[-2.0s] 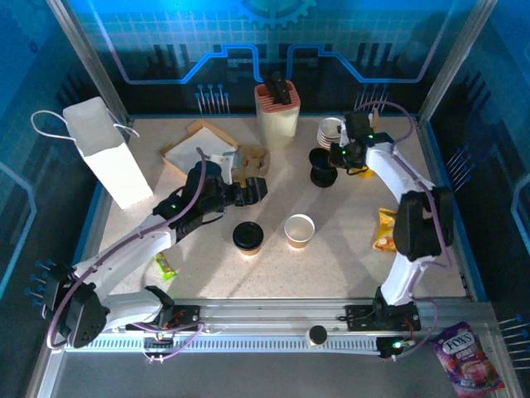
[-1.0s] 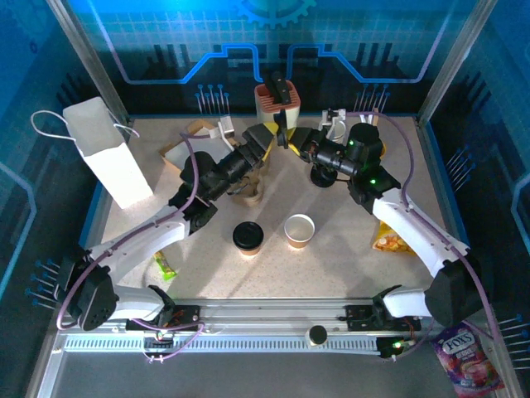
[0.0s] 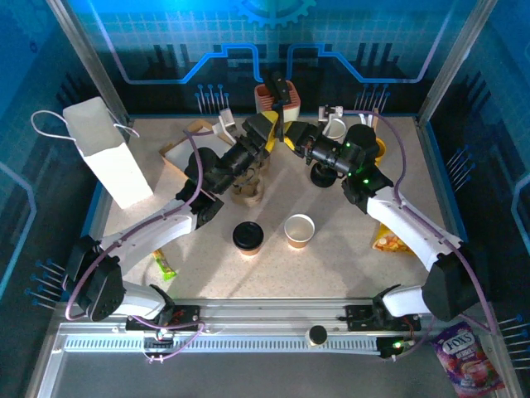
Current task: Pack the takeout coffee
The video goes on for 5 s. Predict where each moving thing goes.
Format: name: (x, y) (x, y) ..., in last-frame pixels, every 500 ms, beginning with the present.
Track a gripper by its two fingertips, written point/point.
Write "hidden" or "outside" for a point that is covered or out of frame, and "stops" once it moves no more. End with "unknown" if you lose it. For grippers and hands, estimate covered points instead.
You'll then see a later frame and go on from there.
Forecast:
black plastic lid: (279, 122) (278, 122) (276, 123) (275, 123) (270, 126) (266, 150) (280, 191) (300, 220) (304, 232) (319, 242) (333, 253)
robot's left gripper: (276, 127)/(276, 114) (275, 126)/(275, 114) (272, 121)/(274, 111) (270, 121)/(272, 112) (264, 120)/(266, 111) (252, 147)/(260, 139) (273, 193)/(291, 197) (293, 208)/(312, 220) (294, 214)/(313, 230) (292, 211)/(312, 227) (281, 201)/(302, 212)
robot's right gripper: (280, 128)/(280, 129) (278, 128)/(278, 129) (273, 130)/(274, 132) (273, 131)/(273, 132) (273, 128)/(273, 134) (314, 123)/(317, 132) (340, 139)/(351, 145) (343, 152)/(355, 158) (341, 157)/(352, 163) (339, 161)/(352, 167) (333, 197)/(350, 201)

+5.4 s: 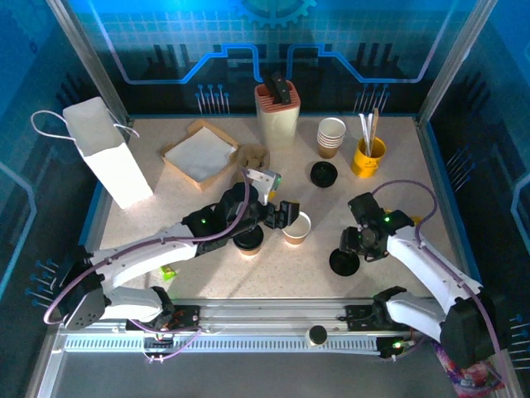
black plastic lid: (344, 261) (344, 261) (343, 257) (332, 225) (314, 182) (295, 143) (286, 133) (283, 132) (282, 131) (280, 130) (276, 131)
robot's left gripper: (275, 193)/(297, 203) (271, 192)/(293, 201) (271, 193)/(292, 202) (264, 190)/(285, 195) (272, 167)/(285, 162) (278, 141)/(281, 129) (273, 130)/(277, 118) (278, 125)/(281, 116) stops
robot's right gripper: (347, 245)/(366, 249) (356, 258)/(367, 261) (353, 259)/(359, 260) (348, 243)/(351, 244) (309, 168)/(310, 169) (292, 143)/(293, 144) (285, 139)/(285, 141) (280, 139)/(279, 140) (279, 137)/(278, 138) (276, 137)/(275, 138) (275, 136)/(274, 139)

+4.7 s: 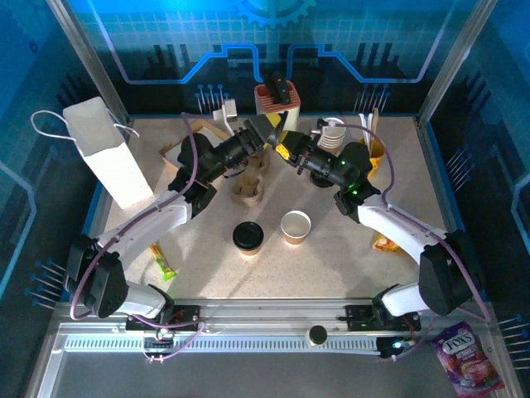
black plastic lid: (279, 130) (274, 131) (278, 152) (291, 197) (296, 218) (296, 221) stops
robot's left gripper: (277, 125)/(280, 118) (274, 124)/(277, 116) (265, 145)/(275, 139) (285, 191)/(303, 200) (288, 206)/(305, 219) (288, 209)/(306, 223) (290, 208)/(308, 223) (295, 208)/(313, 224) (275, 196)/(297, 207) (267, 205)/(288, 217) (275, 210)/(294, 226)
robot's right gripper: (274, 137)/(274, 138) (275, 135)/(274, 140) (309, 131)/(310, 140) (339, 150)/(355, 157) (334, 165)/(350, 171) (332, 167)/(348, 173) (331, 169)/(347, 175) (331, 169)/(347, 175) (324, 189)/(341, 193) (303, 216)/(320, 217) (304, 219)/(318, 220)

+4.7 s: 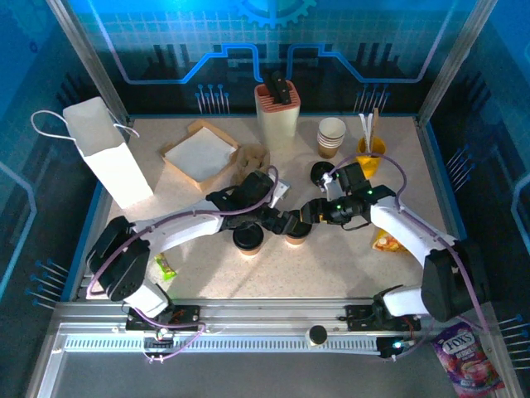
black plastic lid: (296, 224) (297, 225) (296, 225) (296, 225) (296, 225) (296, 225) (296, 225) (296, 224) (296, 224) (322, 215) (339, 211)
brown paper cup: (296, 229) (296, 229) (296, 229) (296, 230) (296, 229) (296, 229) (296, 229) (296, 229) (296, 229) (320, 220) (337, 217)
robot's left gripper: (271, 207)/(291, 221) (276, 210)/(294, 226) (276, 209)/(295, 224) (279, 201)/(299, 212) (278, 206)/(297, 216) (275, 194)/(297, 205) (229, 190)/(256, 194) (226, 193)/(253, 196) (227, 193)/(253, 196) (228, 194)/(254, 197) (233, 202)/(259, 208)
robot's right gripper: (302, 217)/(318, 218) (304, 220)/(316, 221) (303, 220)/(316, 222) (307, 230)/(321, 232) (304, 230)/(316, 232) (307, 219)/(323, 219) (288, 226)/(312, 215) (286, 228)/(309, 216) (288, 228)/(308, 217) (308, 217)/(327, 209) (331, 211)/(352, 209)

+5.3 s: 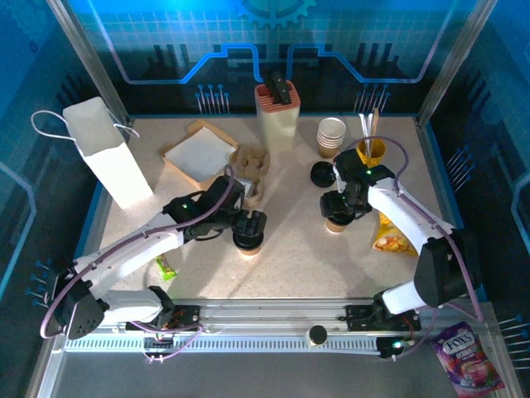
brown coffee cup with black lid: (248, 238) (248, 238) (248, 238) (248, 238) (237, 225) (220, 210) (214, 206) stops
robot's left gripper: (234, 212)/(260, 221) (233, 226)/(259, 238) (236, 228)/(260, 239) (236, 229)/(259, 240) (230, 221)/(251, 229) (204, 201)/(226, 202) (199, 201)/(225, 202) (205, 180)/(232, 180) (178, 144)/(209, 142) (97, 126)/(124, 114) (104, 122)/(120, 114)
robot's right gripper: (328, 211)/(353, 208) (323, 203)/(348, 201) (323, 203)/(348, 201) (322, 203)/(347, 201) (321, 203)/(346, 201) (319, 200)/(344, 196) (318, 198)/(343, 194) (319, 190)/(344, 185) (303, 157)/(328, 153) (299, 169)/(322, 165) (296, 173)/(319, 170)

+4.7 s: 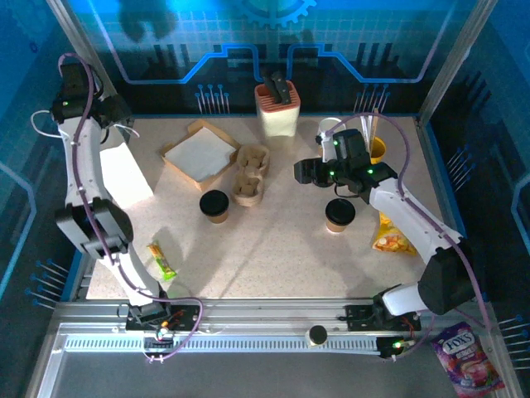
white paper bag: (108, 153) (108, 153) (112, 152) (112, 145) (140, 112) (221, 125) (273, 173) (276, 194) stops
robot's left gripper: (100, 122)/(121, 112) (108, 123)/(121, 117) (116, 125)/(118, 124) (108, 119)/(109, 119) (118, 90)/(119, 90) (231, 116)/(232, 116) (284, 166)/(285, 167) (287, 188)/(288, 188) (293, 183)/(296, 186) (296, 171)/(312, 184) (211, 146)/(233, 149)
robot's right gripper: (297, 169)/(320, 166) (296, 174)/(318, 171) (295, 177)/(317, 174) (295, 178)/(317, 176) (308, 172)/(333, 169) (338, 160)/(365, 160) (365, 158)/(394, 162) (362, 161)/(390, 165) (360, 165)/(387, 169) (358, 165)/(385, 169) (319, 169)/(344, 165)

